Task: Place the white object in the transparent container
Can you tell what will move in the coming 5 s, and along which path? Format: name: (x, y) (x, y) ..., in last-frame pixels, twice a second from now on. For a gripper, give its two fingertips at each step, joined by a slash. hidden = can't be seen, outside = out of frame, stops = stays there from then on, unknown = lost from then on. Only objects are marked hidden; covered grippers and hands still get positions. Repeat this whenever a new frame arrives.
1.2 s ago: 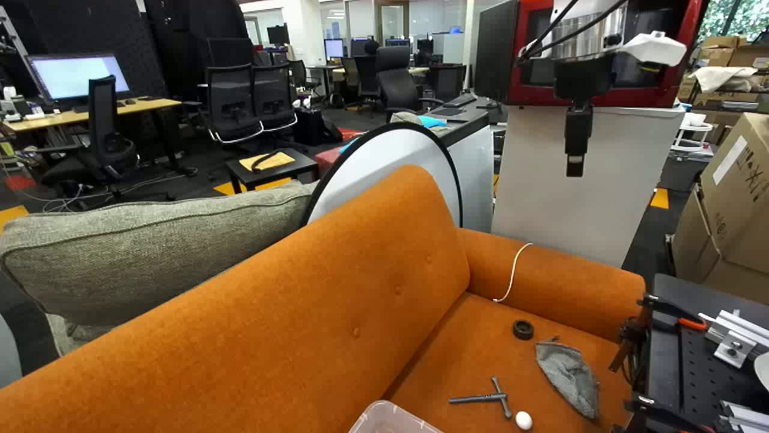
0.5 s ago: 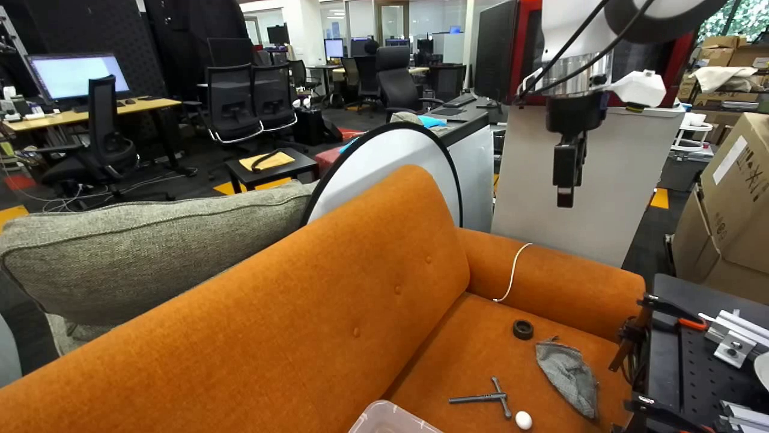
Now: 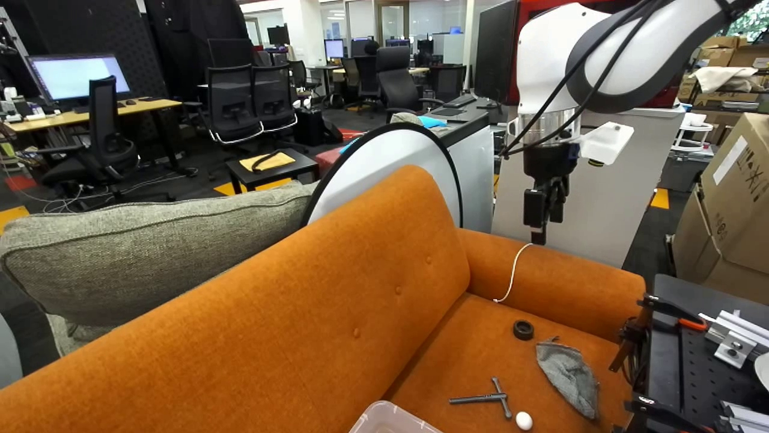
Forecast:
gripper: (553, 220)/(538, 240) (552, 218)/(537, 238) (548, 252)/(524, 264) (556, 273)/(528, 284) (555, 273)/(528, 283) (551, 285)/(521, 292) (542, 315)/(512, 321) (540, 323)/(510, 329) (542, 329)/(512, 336) (543, 363)/(513, 372) (543, 385)/(513, 394)

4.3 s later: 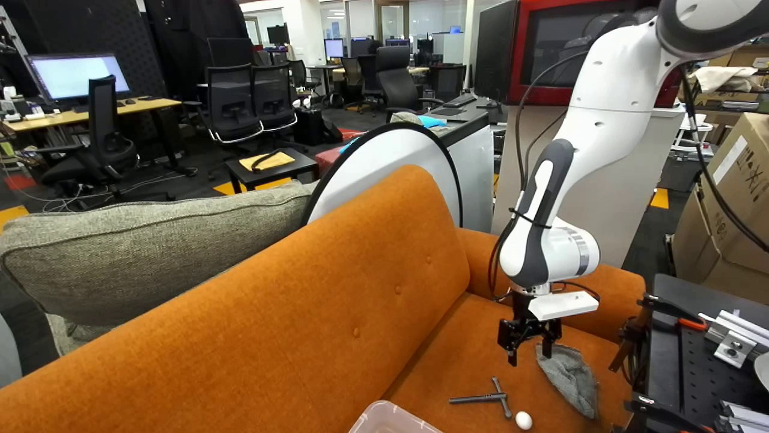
white egg: (524, 420) (524, 420) (524, 420) (524, 420) (524, 420) (524, 420) (524, 419) (524, 418) (516, 419) (506, 422) hidden
gripper: (544, 354)/(514, 362) (544, 382)/(514, 391) (542, 384)/(512, 393) (547, 398)/(517, 409) (537, 409)/(507, 419) (533, 413)/(508, 422) (527, 418)/(515, 422) (529, 420)/(518, 425) (514, 400)/(503, 405) outside outside

